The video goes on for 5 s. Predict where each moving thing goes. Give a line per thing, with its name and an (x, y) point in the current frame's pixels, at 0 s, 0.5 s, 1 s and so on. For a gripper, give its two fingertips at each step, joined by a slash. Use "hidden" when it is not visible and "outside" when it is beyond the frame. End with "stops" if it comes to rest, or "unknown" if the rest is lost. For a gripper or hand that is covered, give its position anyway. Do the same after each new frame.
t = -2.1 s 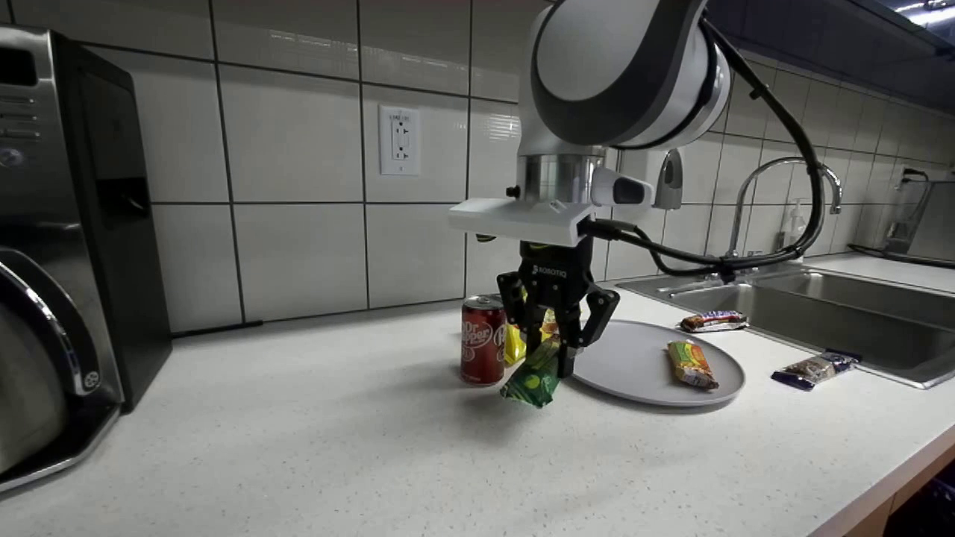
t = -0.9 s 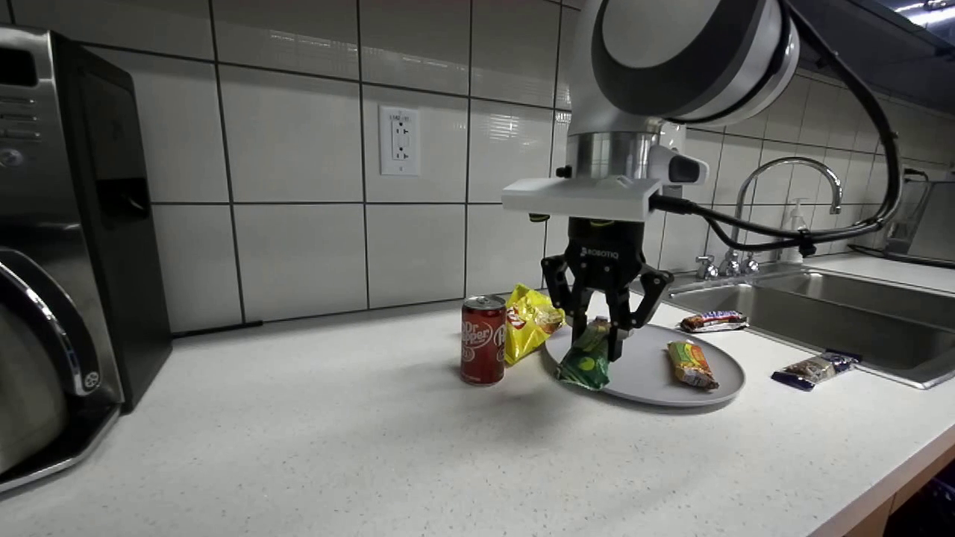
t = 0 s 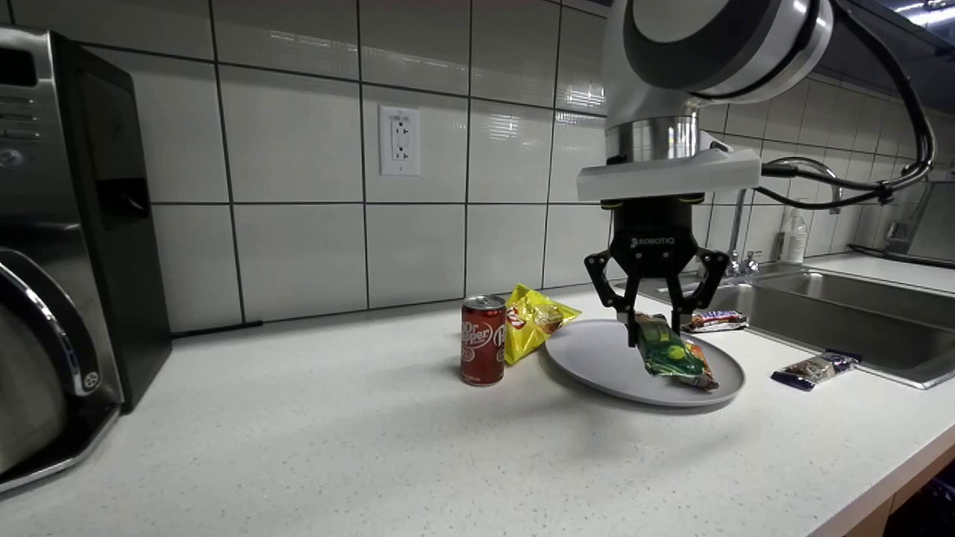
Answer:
green snack bar: (666, 348) (681, 348) (674, 343) (662, 345) (648, 351) (639, 356) (636, 369) stops
gripper: (672, 346)/(635, 345) (685, 348)/(647, 349) (678, 343)/(643, 346) (657, 345)/(627, 349) (645, 351)/(619, 357) (638, 356)/(613, 363) (634, 361)/(608, 368) (644, 350)/(592, 363) (644, 329)/(586, 341) (658, 305)/(600, 315) (687, 294)/(627, 302)

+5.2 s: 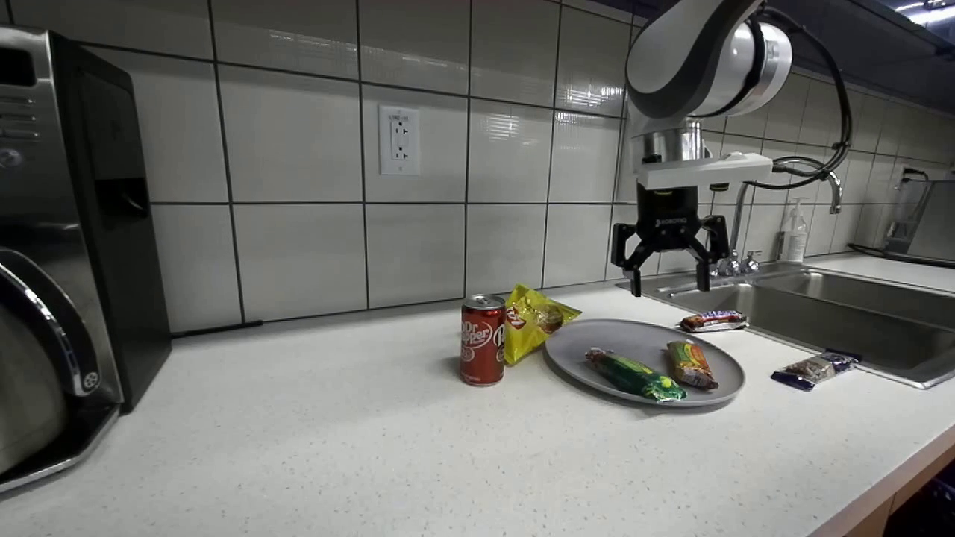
gripper: (700, 291)/(639, 297) (724, 281)/(662, 285) (739, 279)/(677, 281) (739, 281)/(678, 279) (734, 291)/(677, 285) (737, 300)/(683, 292) (738, 312)/(687, 303) (744, 322)/(694, 312) (735, 327)/(703, 319) (722, 326)/(714, 324) (720, 324)/(712, 322)

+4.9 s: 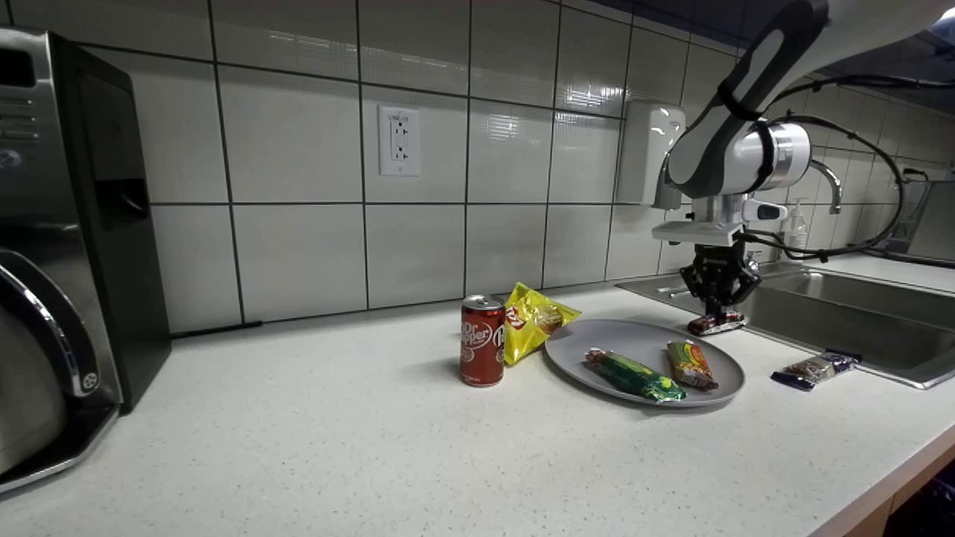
brown Snickers bar: (716, 324) (703, 314) (689, 307) (675, 307) (654, 311) (635, 319) (616, 327) (610, 333) stops
gripper: (721, 325)/(713, 323) (708, 316)/(700, 314) (696, 308)/(687, 306) (681, 308)/(673, 306) (659, 311)/(650, 310) (641, 318)/(632, 316) (622, 327)/(613, 326) (616, 332)/(602, 329) (630, 327)/(587, 319) (649, 313)/(599, 304) (683, 304)/(632, 294)

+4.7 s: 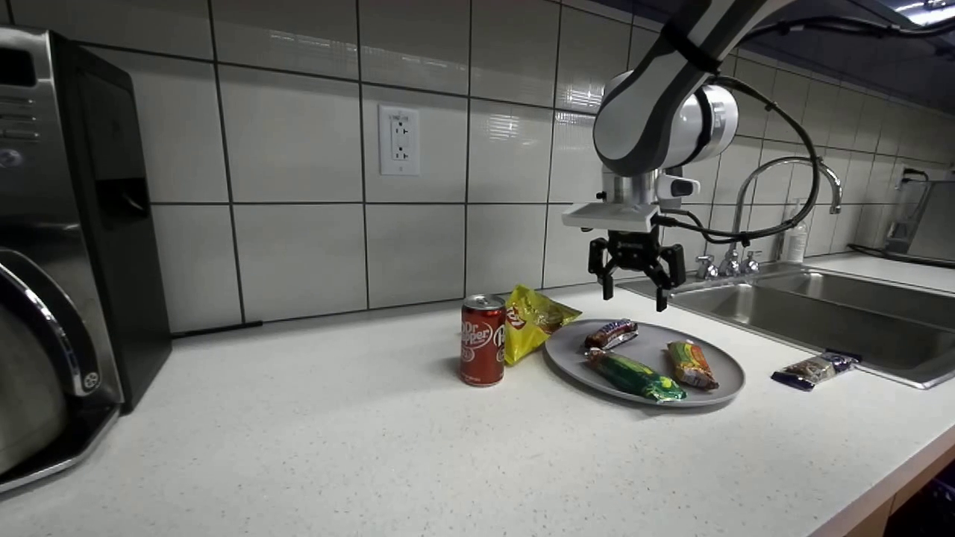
gripper: (660, 310)/(609, 300) (695, 301)/(643, 291) (737, 306)/(681, 294) (774, 315)/(713, 301) (806, 331)/(741, 315) (831, 342)/(763, 325) (848, 355)/(778, 338) (855, 363)/(785, 345) (854, 368)/(784, 348) (853, 374)/(782, 352) (836, 378)/(788, 361)

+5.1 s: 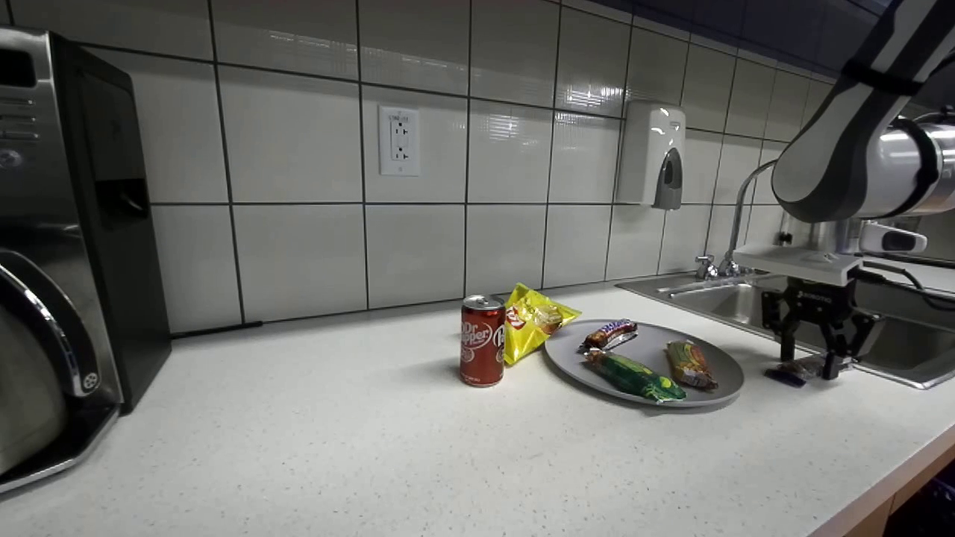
dark blue and clear wrapped nut bar: (810, 367) (803, 362) (789, 351) (763, 336) (732, 320) (708, 317) (684, 315) (668, 320) (659, 330) (654, 340) (654, 346)
gripper: (832, 377)/(789, 362) (817, 371)/(795, 363) (804, 362)/(782, 354) (778, 341)/(757, 334) (745, 327)/(725, 320) (716, 320)/(696, 313) (694, 319)/(674, 312) (685, 327)/(666, 321) (674, 334)/(655, 329) (670, 340)/(645, 333) (683, 334)/(628, 320)

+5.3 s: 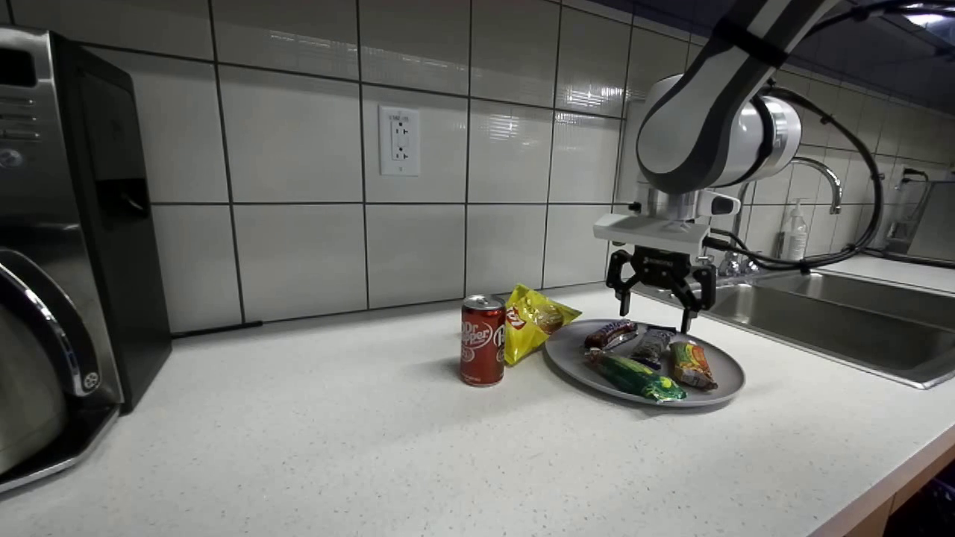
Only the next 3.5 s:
gripper: (683, 331)/(626, 316) (690, 325)/(630, 312) (708, 311)/(642, 301) (735, 296)/(663, 290) (771, 285)/(694, 283) (806, 273)/(727, 275) (845, 262)/(767, 266) (895, 253)/(815, 258)

